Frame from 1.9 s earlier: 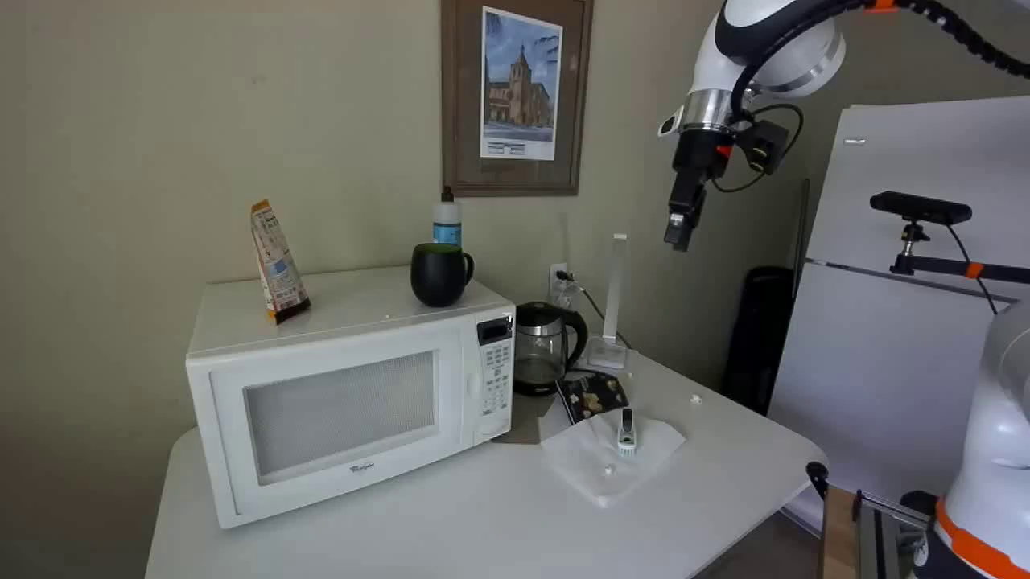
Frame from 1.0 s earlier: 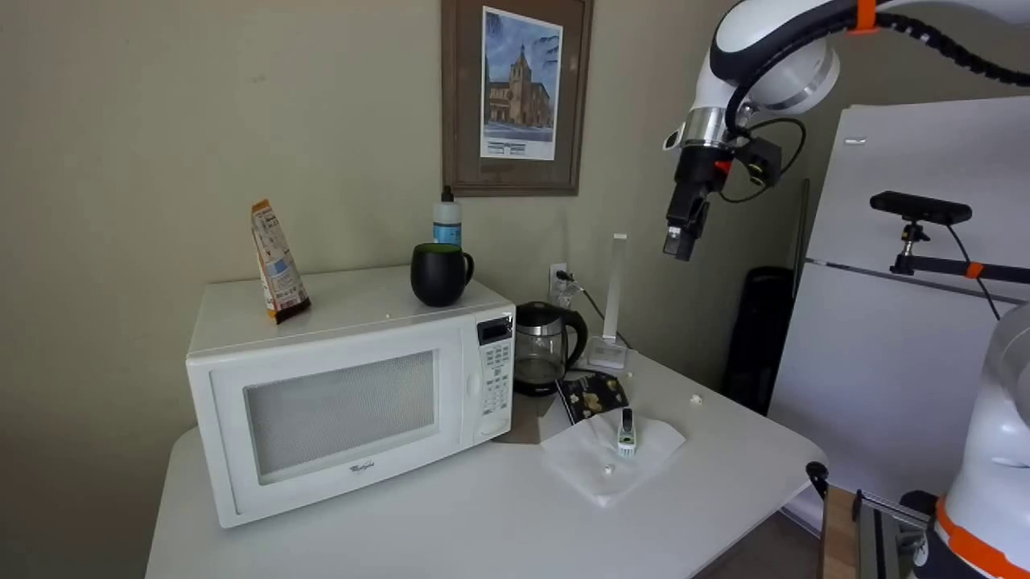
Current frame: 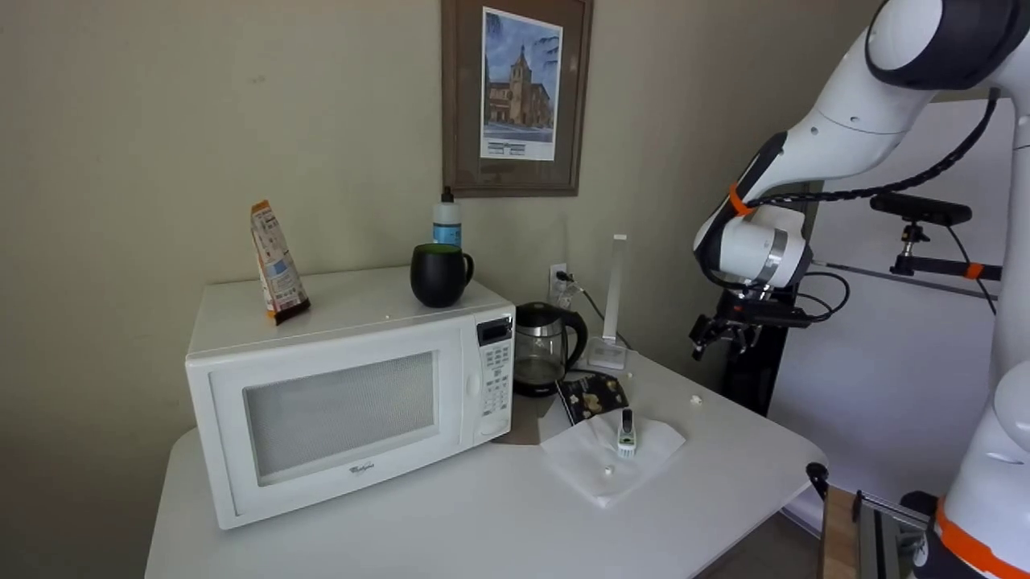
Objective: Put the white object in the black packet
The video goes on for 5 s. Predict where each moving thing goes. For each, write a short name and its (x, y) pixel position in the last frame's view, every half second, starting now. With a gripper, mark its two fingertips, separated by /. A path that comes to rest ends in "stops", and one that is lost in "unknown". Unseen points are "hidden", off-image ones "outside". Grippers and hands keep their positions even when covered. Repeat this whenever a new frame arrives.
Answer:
gripper: (729, 359)/(697, 359) (726, 355)/(694, 354) (726, 368)/(689, 367) (729, 396)/(692, 394) (721, 400)/(685, 395) (710, 403)/(684, 398) (699, 400)/(688, 397) stops

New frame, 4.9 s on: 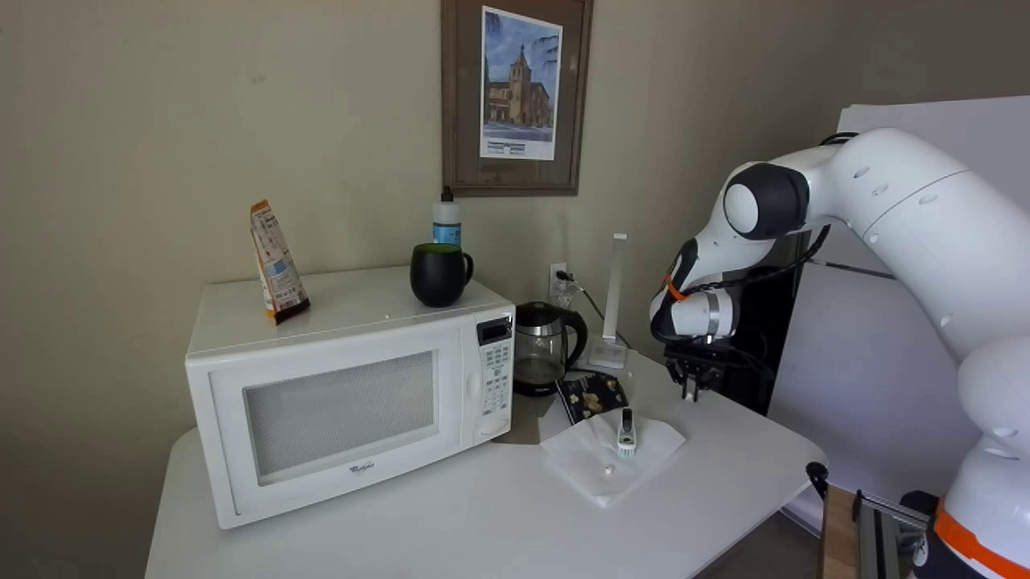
small white object: (690, 399) (688, 397) (681, 396) (649, 382) (626, 378) (622, 381) (620, 384) (615, 386) (611, 388) hidden hidden
gripper: (695, 398)/(685, 396) (692, 398)/(685, 396) (685, 396)/(679, 395) (656, 386)/(650, 383) (628, 381)/(622, 378) (629, 381)/(625, 377) (625, 386)/(620, 382) (617, 393)/(613, 389) (613, 394)/(608, 390) (612, 395)/(606, 390) (621, 397)/(601, 382)

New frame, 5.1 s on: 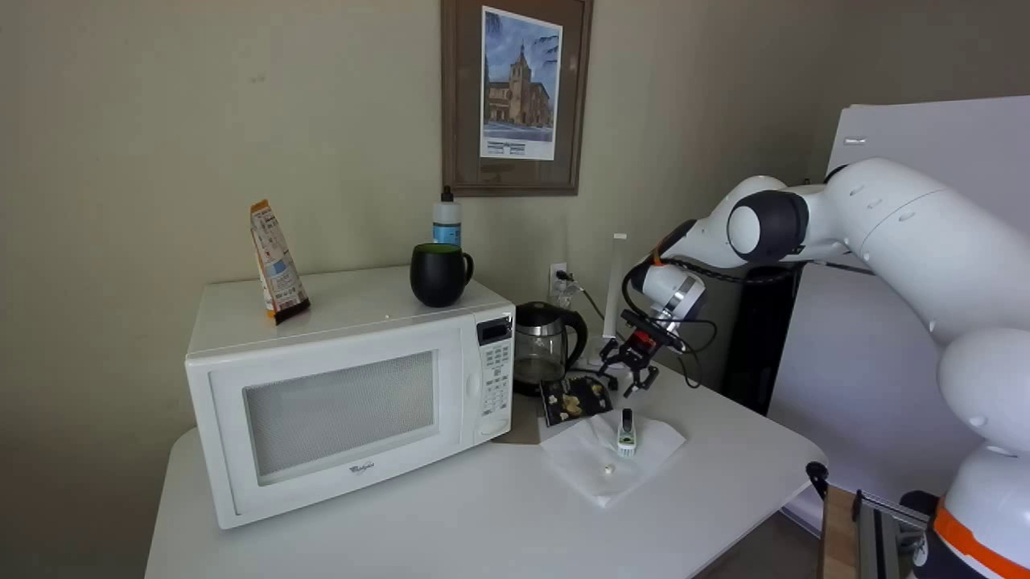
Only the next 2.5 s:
gripper: (625, 398)/(600, 379) (642, 391)/(615, 373) (656, 375)/(628, 360) (691, 352)/(658, 346) (715, 345)/(682, 346) (732, 345)/(701, 349)

